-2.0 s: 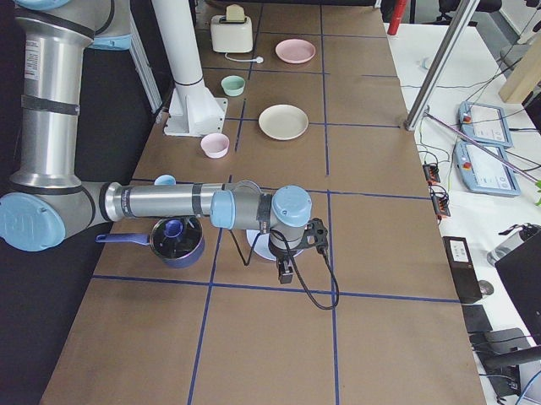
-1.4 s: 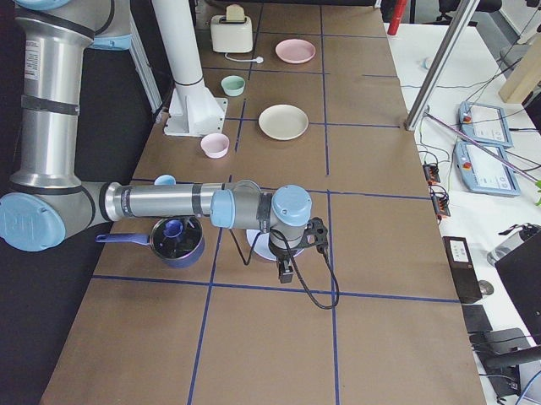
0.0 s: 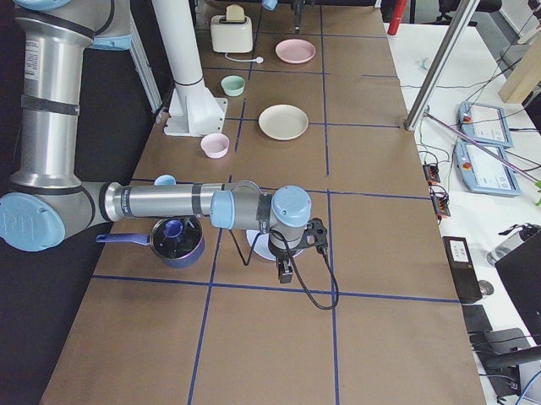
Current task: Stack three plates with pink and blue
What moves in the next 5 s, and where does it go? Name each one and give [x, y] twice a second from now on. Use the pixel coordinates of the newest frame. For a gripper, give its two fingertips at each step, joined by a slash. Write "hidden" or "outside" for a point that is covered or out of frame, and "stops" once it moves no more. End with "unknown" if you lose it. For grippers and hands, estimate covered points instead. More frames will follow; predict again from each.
pink plate: [295, 51] [295, 51] [295, 51] [294, 53] [293, 70] [292, 89] [290, 103] [287, 109] [285, 116] [283, 121] [283, 121]
robot's left gripper: [298, 28]/[296, 34] [294, 37]/[293, 43] [293, 41]/[293, 44] [293, 44]/[293, 44] [300, 48]/[300, 49] [296, 70]/[296, 70] [281, 98]/[281, 98] [277, 104]/[277, 105] [282, 104]/[282, 105] [289, 93]/[288, 98] [312, 55]/[308, 60]

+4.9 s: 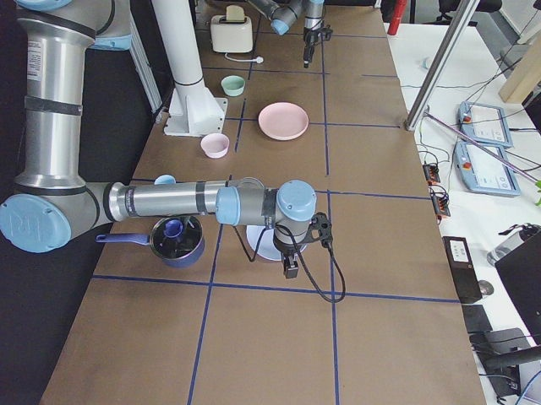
light blue plate: [278, 233] [278, 233] [278, 233] [278, 233] [278, 233] [278, 231] [280, 225] [286, 193] [293, 162] [291, 139] [287, 121]
robot's left gripper: [309, 62]/[305, 68] [314, 17]/[308, 24] outside outside stops
robot's right gripper: [281, 243]/[287, 272] [282, 242]/[288, 270] [286, 231]/[289, 258] [291, 231]/[291, 257] [287, 244]/[285, 267] [281, 249]/[281, 268] [281, 254]/[281, 256] [281, 238]/[281, 239] [293, 190]/[293, 192] [293, 154]/[293, 155] [282, 137]/[281, 138]

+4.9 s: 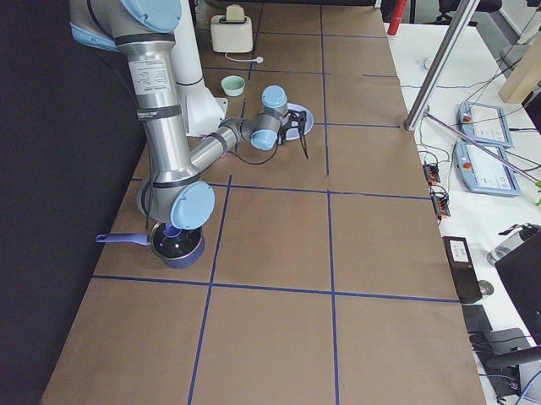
robot's right gripper: [284, 140]/[284, 141] [276, 133]/[276, 135] [286, 131]/[284, 145] [312, 150]/[313, 167] [318, 200]/[326, 223] [282, 243]/[288, 272] [272, 252]/[276, 281] stops

